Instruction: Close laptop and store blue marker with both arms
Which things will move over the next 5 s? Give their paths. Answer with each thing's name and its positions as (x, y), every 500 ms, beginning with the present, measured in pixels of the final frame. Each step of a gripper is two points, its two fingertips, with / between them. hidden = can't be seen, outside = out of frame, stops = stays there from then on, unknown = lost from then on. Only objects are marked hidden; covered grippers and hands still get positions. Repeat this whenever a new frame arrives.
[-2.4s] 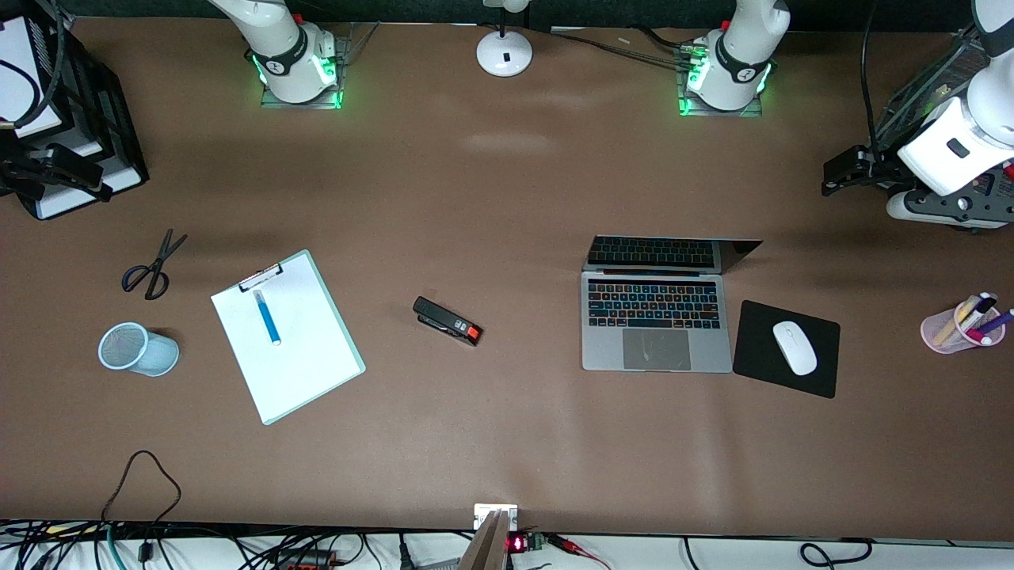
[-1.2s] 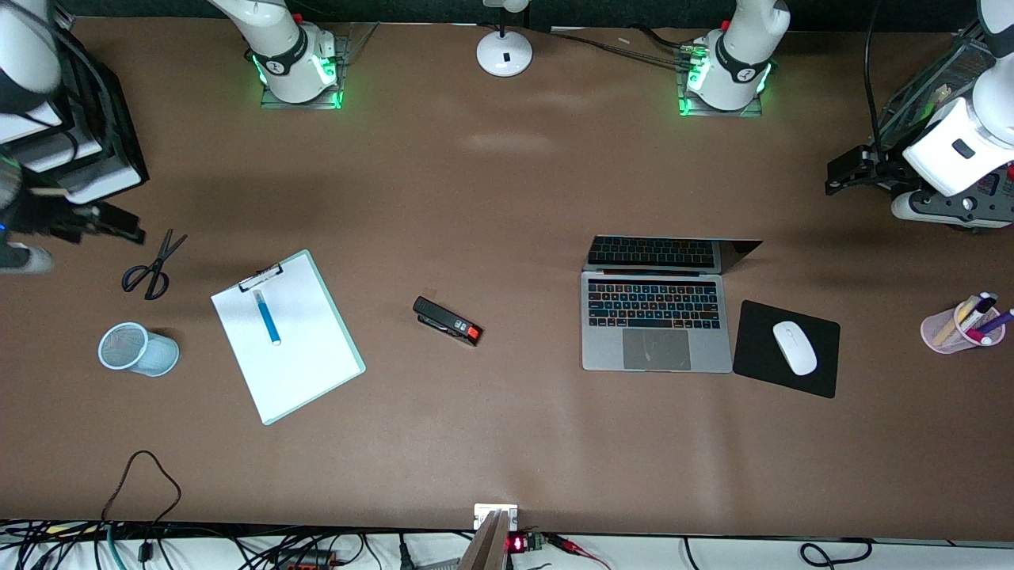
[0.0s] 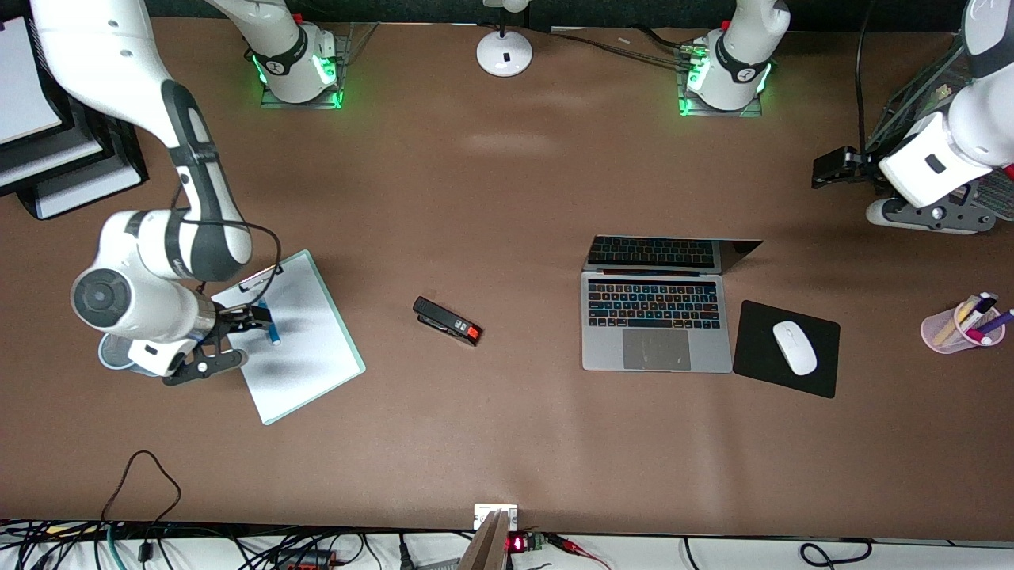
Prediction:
robot's left gripper: (814, 183)/(872, 190) (807, 183)/(865, 192) (802, 183)/(859, 192) (785, 182)/(839, 192) (791, 186)/(807, 189) (768, 163)/(769, 163) (713, 169)/(714, 169) (672, 192)/(673, 192) (668, 223)/(669, 223) (684, 265)/(685, 265) (675, 294)/(675, 294)
robot's right gripper: (220, 340)/(265, 326) (238, 344)/(280, 330) (246, 343)/(282, 329) (253, 341)/(279, 330) (258, 340)/(281, 331) (264, 339)/(283, 331) (268, 340)/(280, 335) (269, 346)/(279, 341) stops

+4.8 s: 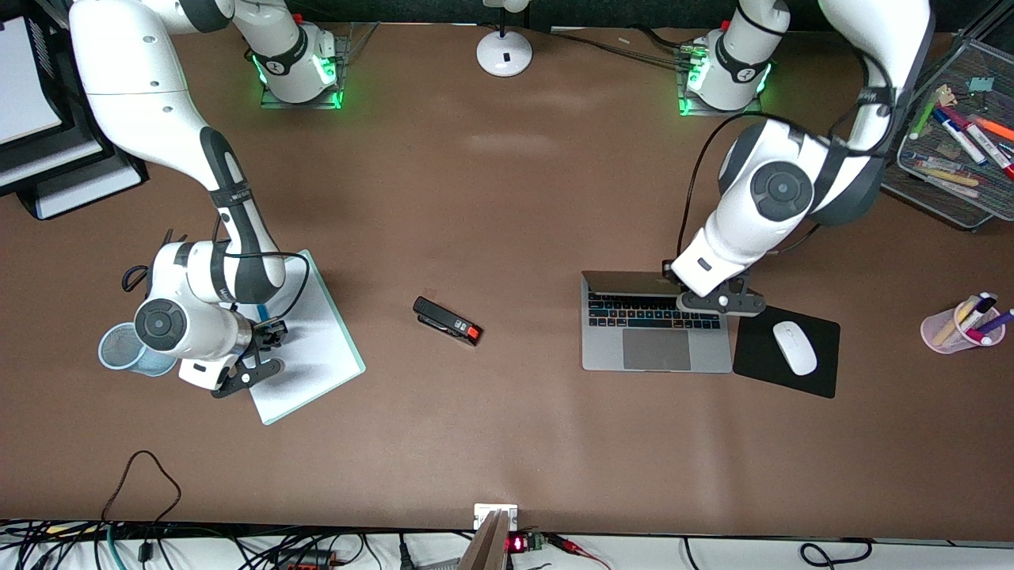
blue marker: (266, 317) (248, 315) (229, 313) hidden (144, 347) (124, 339) (105, 334) (103, 332) (113, 333) (120, 335) (123, 337)
robot's left gripper: (682, 285)/(682, 285) (668, 304)/(668, 304) (666, 309)/(666, 309) (665, 323)/(666, 323) (652, 338)/(652, 338) (651, 338)/(652, 338) (649, 336)/(650, 337) (661, 338)/(662, 338) (690, 319)/(714, 322) (713, 289)/(769, 293) (777, 252)/(839, 265)
robot's right gripper: (270, 347)/(277, 344) (267, 350)/(275, 346) (248, 350)/(256, 345) (217, 348)/(223, 341) (165, 356)/(171, 347) (143, 344)/(147, 335) (106, 335)/(110, 326) (106, 333)/(111, 324) (114, 332)/(118, 323) (125, 336)/(129, 327) (125, 335)/(129, 327)

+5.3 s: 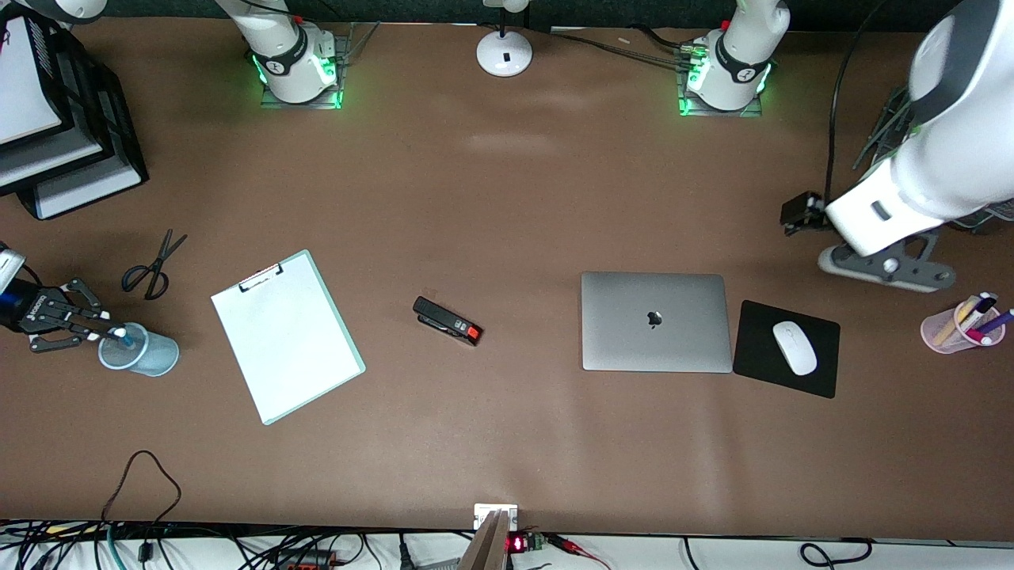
blue marker: (125, 339) (127, 343) (128, 344) (130, 344) (134, 345) (139, 350) stops
robot's left gripper: (788, 231)/(850, 244) (822, 219)/(882, 230) stops
robot's right gripper: (124, 338)/(129, 330) (126, 344)/(130, 336) (129, 344)/(133, 336) (132, 343)/(136, 335) (133, 343)/(137, 335) (112, 355)/(124, 334) (73, 359)/(97, 311) (45, 352)/(68, 298) (77, 346)/(101, 287) (146, 337)/(177, 283) (172, 312)/(221, 277)

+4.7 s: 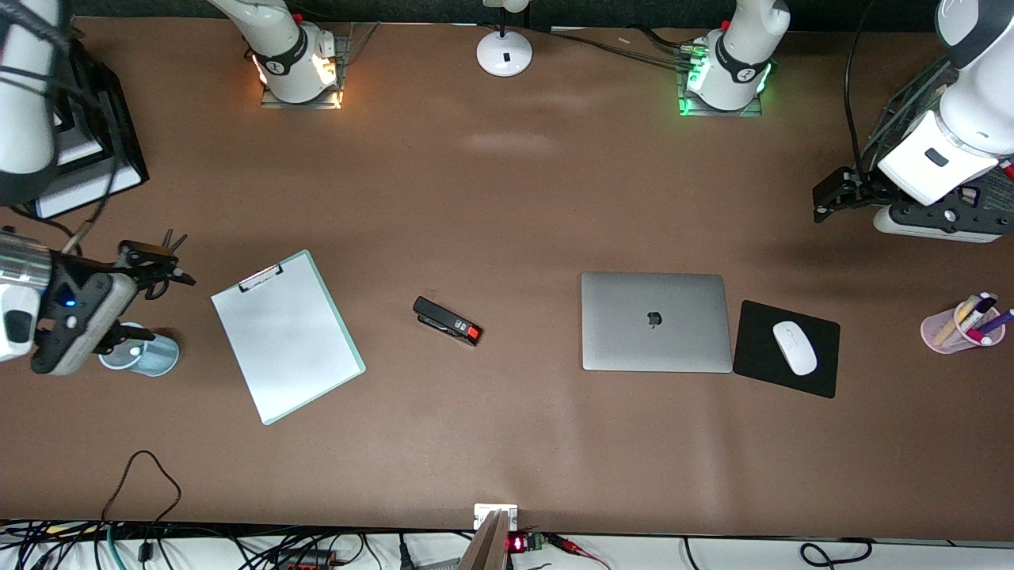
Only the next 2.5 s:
robot's right gripper: (153, 332)/(190, 282) (177, 305)/(230, 279) (177, 283)/(230, 279) (66, 260)/(123, 264) (56, 233)/(116, 234) (49, 210)/(109, 211)

